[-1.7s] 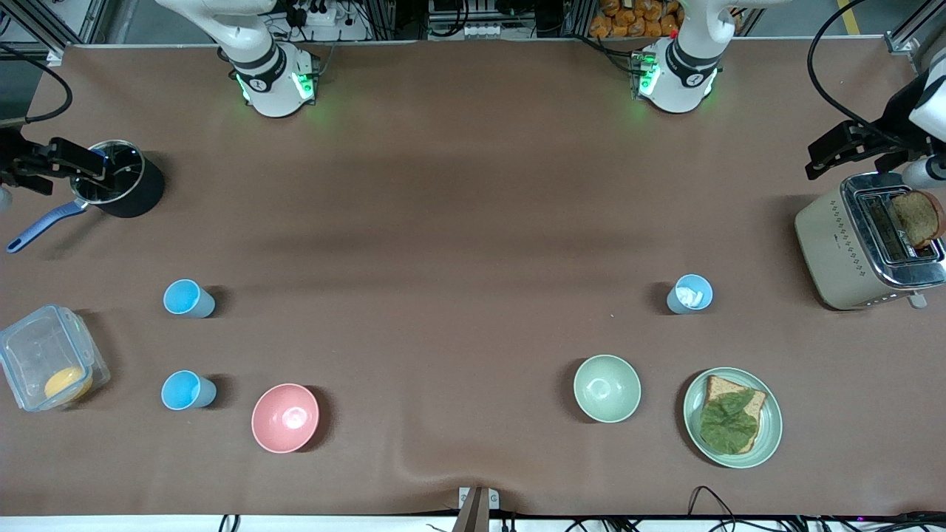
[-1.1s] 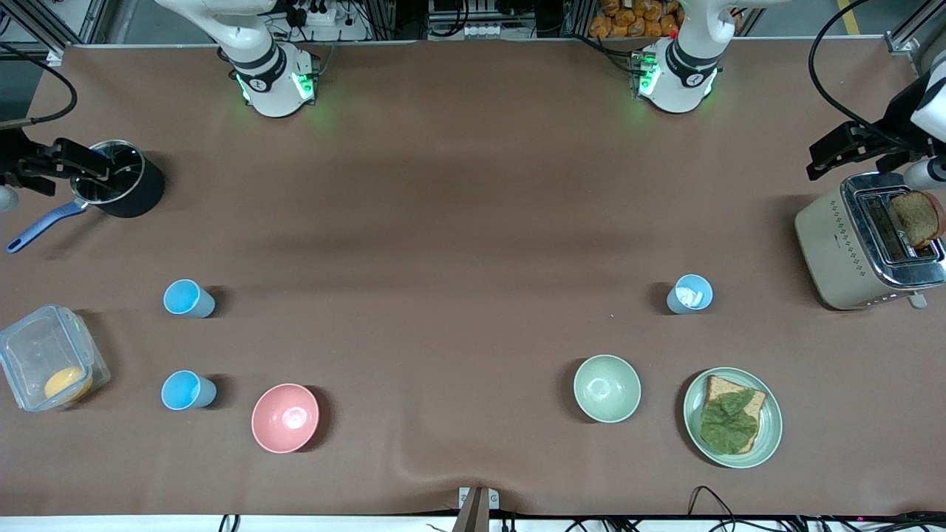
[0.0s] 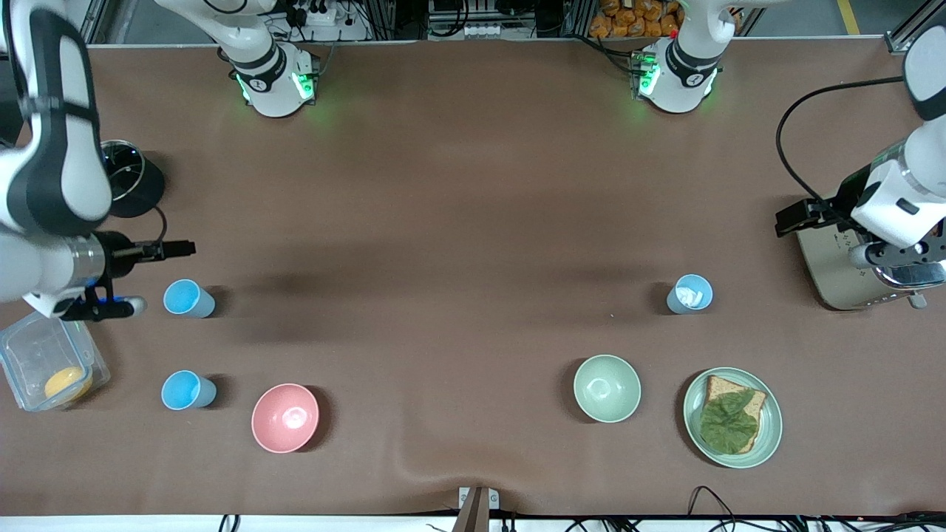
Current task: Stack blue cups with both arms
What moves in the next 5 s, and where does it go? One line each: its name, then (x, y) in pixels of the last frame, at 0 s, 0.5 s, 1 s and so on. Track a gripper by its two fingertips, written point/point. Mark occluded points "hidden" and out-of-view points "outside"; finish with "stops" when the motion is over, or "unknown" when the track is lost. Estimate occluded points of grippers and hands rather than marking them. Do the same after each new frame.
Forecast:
blue cup: (188, 299) (188, 299) (188, 299) (188, 299) (188, 299) (190, 299) (193, 302) (181, 309) (198, 303) (252, 281) (308, 258)
pale blue cup: (689, 294) (689, 294) (689, 294) (689, 294) (689, 294) (689, 294) (655, 288) (550, 247) (485, 223) (472, 224) (464, 225)
robot's left gripper: (780, 233)/(835, 228) (758, 256)/(809, 251) (735, 273)/(782, 268) (709, 289)/(750, 285) (699, 295)/(729, 293) (700, 294)/(709, 294) (668, 288)/(669, 288) (545, 236)/(546, 236) (487, 213)/(488, 213) (476, 218)/(477, 217) (459, 224)/(489, 215)
robot's right gripper: (148, 251)/(191, 248) (129, 282)/(171, 276) (126, 301)/(167, 295) (132, 307)/(173, 301) (148, 301)/(186, 296) (170, 300)/(186, 299) (176, 303)/(178, 303) (162, 314)/(163, 314) (182, 312)/(184, 312) (232, 277)/(234, 277) (296, 251)/(297, 252)

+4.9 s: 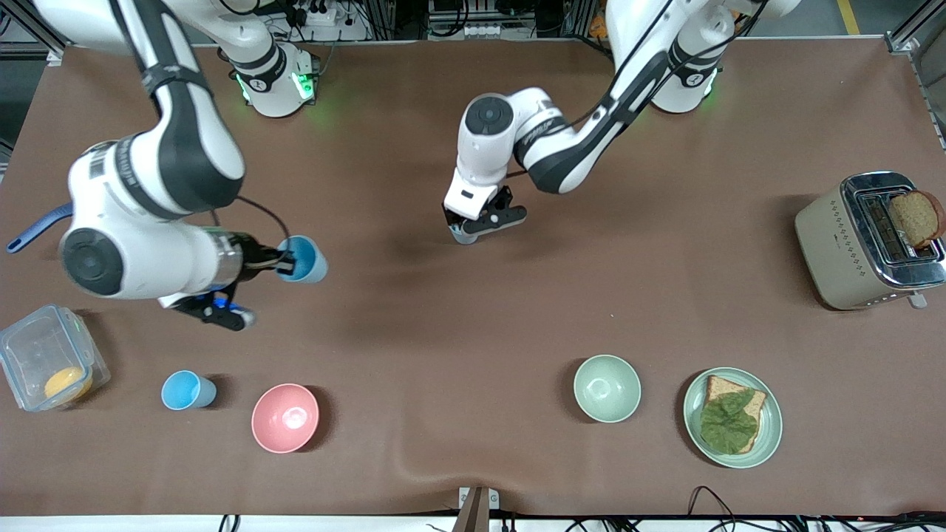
blue cup: (301, 260) (364, 242) (426, 223) (453, 214) (463, 210) stops
robot's left gripper: (460, 225)/(486, 217) (505, 222)/(549, 205) (642, 222)/(695, 211) (754, 218)/(814, 214) (769, 218)/(829, 214) (810, 209)/(874, 203) (839, 193)/(904, 184) (836, 186)/(901, 179) (828, 178)/(893, 170) (825, 174)/(886, 167) (810, 168)/(872, 162)
robot's right gripper: (288, 255)/(290, 255) (367, 223)/(369, 224) (425, 214)/(426, 215) (442, 207)/(443, 208) (449, 203)/(450, 204) (451, 203)/(452, 203) (441, 200)/(459, 208) (419, 196)/(456, 214) (335, 222)/(378, 236) (199, 261)/(246, 262) (93, 244)/(153, 235)

